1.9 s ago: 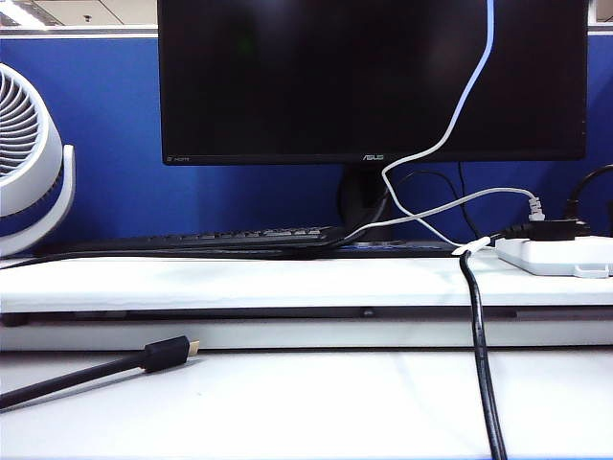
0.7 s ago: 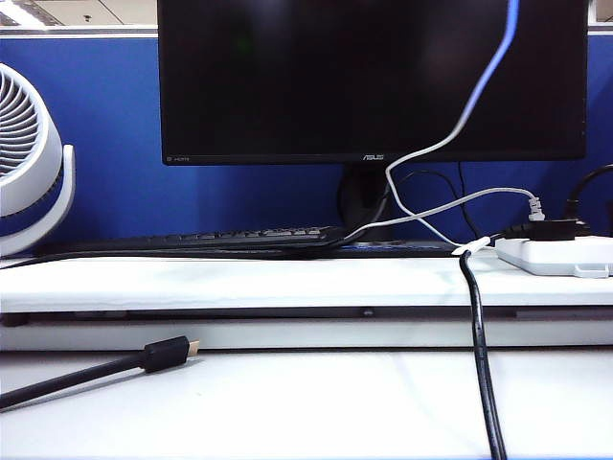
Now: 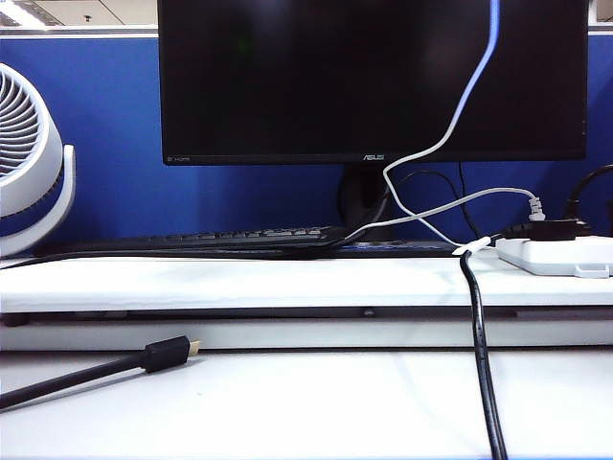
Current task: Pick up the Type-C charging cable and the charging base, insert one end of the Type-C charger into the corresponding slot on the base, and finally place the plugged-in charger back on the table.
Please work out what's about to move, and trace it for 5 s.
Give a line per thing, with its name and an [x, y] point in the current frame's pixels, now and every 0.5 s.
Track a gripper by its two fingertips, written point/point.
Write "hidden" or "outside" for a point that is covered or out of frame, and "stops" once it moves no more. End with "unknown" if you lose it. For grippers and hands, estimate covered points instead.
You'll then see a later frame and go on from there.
white cable: [442, 143] [433, 144] [427, 146] [425, 149] [427, 148] [430, 145] [429, 145] [426, 147] [426, 149] [424, 149] [392, 155]

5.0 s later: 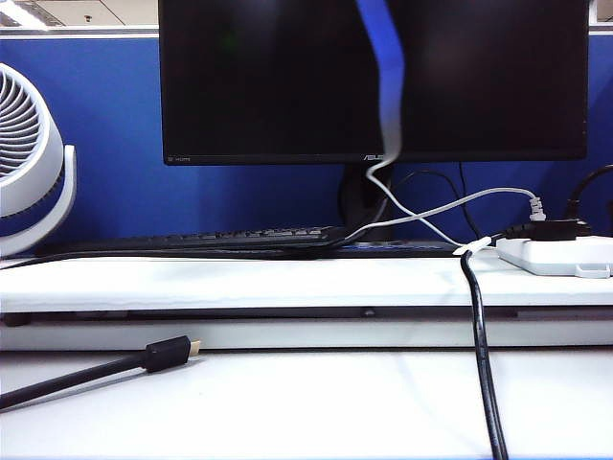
white cube charging base: hidden hidden hidden hidden hidden [345, 32] [313, 191] [295, 251] [291, 256] stops
white cable: [392, 155] [390, 155] [389, 155] [403, 163] [408, 173] [396, 197] [403, 243] [411, 246] stops
robot's right gripper: outside outside outside outside outside [326, 11]/[350, 51] [285, 193]/[318, 219] [263, 244]/[316, 274] outside outside outside

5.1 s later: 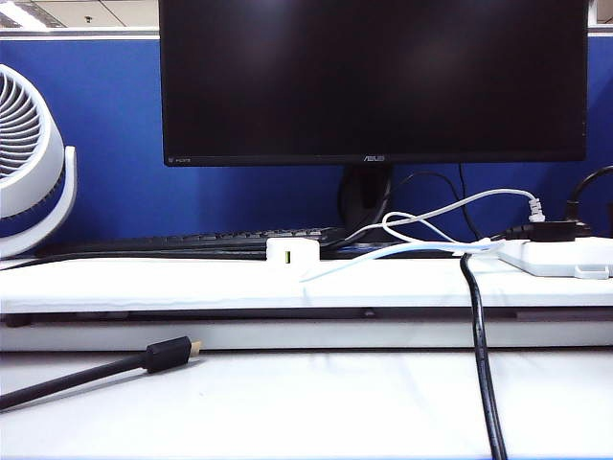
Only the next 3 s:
robot's left gripper: outside [10, 199]/[14, 198] outside outside outside outside outside

